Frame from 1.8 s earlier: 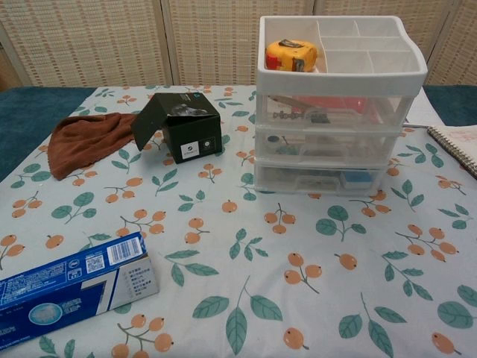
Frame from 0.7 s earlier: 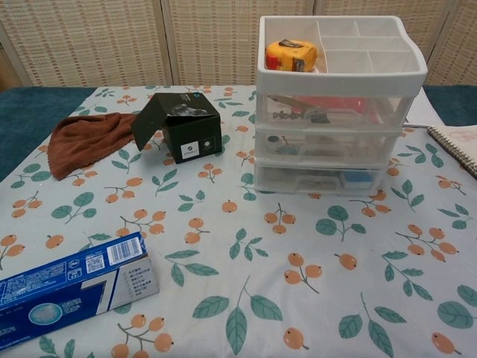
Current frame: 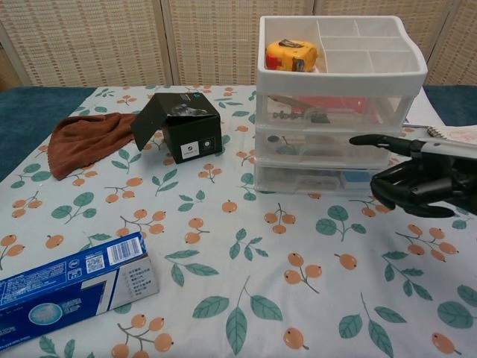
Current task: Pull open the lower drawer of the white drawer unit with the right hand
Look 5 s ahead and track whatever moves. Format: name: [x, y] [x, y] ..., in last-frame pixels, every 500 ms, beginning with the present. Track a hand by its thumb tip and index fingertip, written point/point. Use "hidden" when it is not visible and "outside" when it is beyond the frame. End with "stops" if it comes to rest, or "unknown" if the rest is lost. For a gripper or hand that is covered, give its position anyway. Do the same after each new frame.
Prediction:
clear plastic drawer: [326, 145] [326, 145] [326, 145] [326, 145] [325, 144] [323, 146] [323, 152] [323, 154] [323, 154] [323, 163] [324, 177]
small white bottle: [315, 140] [315, 140] [315, 140] [315, 140] [314, 140] [313, 143] [312, 152] [312, 154] [312, 154] [312, 164] [315, 189]
bottle with black cap: hidden hidden hidden hidden hidden [319, 125] [320, 130] [320, 132] [320, 132] [322, 139] [323, 157]
small round white cap: [273, 140] [273, 140] [273, 140] [273, 140] [271, 140] [269, 142] [267, 151] [267, 154] [267, 154] [265, 166] [263, 194]
robot hand: [406, 210]/[350, 141] [350, 217]/[309, 155] [339, 216]/[298, 158] [343, 215]/[303, 157] [340, 215]/[301, 158] [338, 217]/[296, 162] [344, 231]/[294, 178] [371, 228]/[312, 161] [405, 207]/[344, 141] [413, 208]/[345, 172] [431, 239]/[355, 202]

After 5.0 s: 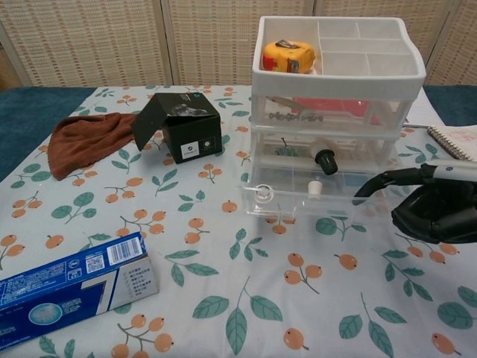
small white bottle: [315, 189] [317, 193] [320, 195] [320, 195] [320, 195] [320, 195] [320, 195] [320, 195] [320, 196] [318, 166] [431, 110]
small round white cap: [263, 194] [266, 200] [268, 204] stops
robot hand: [431, 239]/[355, 202] [432, 204]/[354, 153] [429, 159]/[347, 101] [378, 138]/[316, 121] [345, 169]/[307, 149] [339, 190]/[307, 169] [336, 197]/[306, 183] [329, 197]/[307, 191] [329, 199]/[314, 195] [323, 174]/[312, 163] [432, 121]/[423, 104]

